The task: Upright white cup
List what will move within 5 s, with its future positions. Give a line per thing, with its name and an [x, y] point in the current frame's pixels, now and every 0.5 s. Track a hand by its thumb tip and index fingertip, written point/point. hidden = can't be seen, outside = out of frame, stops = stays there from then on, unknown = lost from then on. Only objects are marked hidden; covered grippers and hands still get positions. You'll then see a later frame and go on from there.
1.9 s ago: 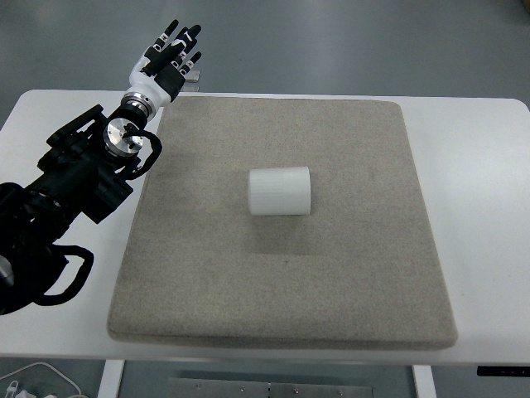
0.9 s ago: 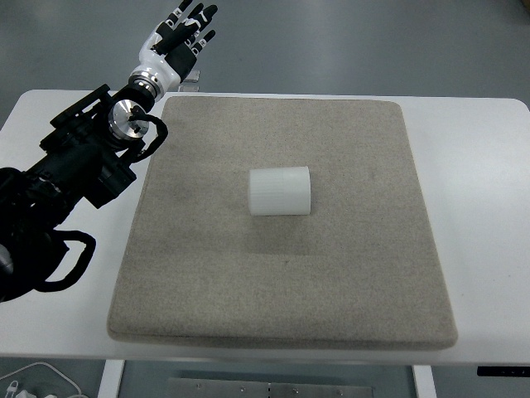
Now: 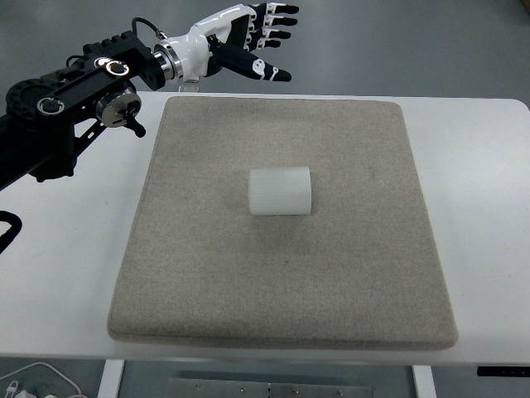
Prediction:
white cup: [280, 192] [280, 192] [280, 192] [280, 192] [279, 192] [275, 194] [273, 192] [276, 172] [276, 130] [265, 98] [245, 79]
black and white robot hand: [290, 77]/[297, 9] [270, 152]/[301, 86] [262, 194]/[300, 139] [273, 206]/[314, 156] [276, 216]/[316, 168] [275, 217]/[313, 175] [275, 215]/[310, 178] [280, 193]/[311, 154] [282, 146]/[303, 102] [270, 107]/[279, 57] [247, 89]/[247, 33]

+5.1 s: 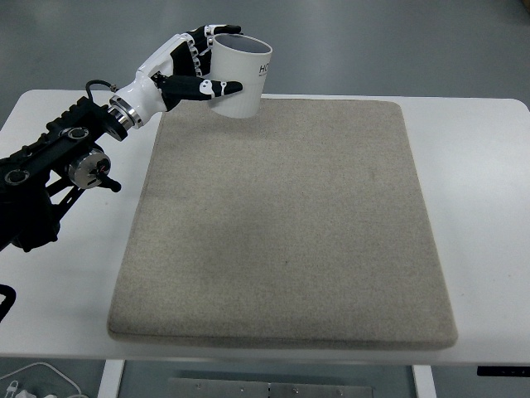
white cup: [239, 75] [236, 80] [235, 106] [234, 128] [229, 140] [234, 143] [220, 152] [217, 155] stops
black and white robot hand: [242, 86]/[240, 29] [243, 98]/[234, 35] [243, 123]/[233, 64] [243, 144]/[233, 89] [237, 155]/[226, 102] [242, 160]/[225, 96] [242, 155]/[225, 88] [239, 124]/[217, 54] [210, 30]/[170, 8] [194, 4]/[159, 0] [182, 9]/[156, 1]
human hand: outside outside outside outside [1, 27]/[8, 30] [31, 55]/[38, 59] [29, 64]/[37, 71] [30, 66]/[35, 72] [24, 68]/[30, 74] stops

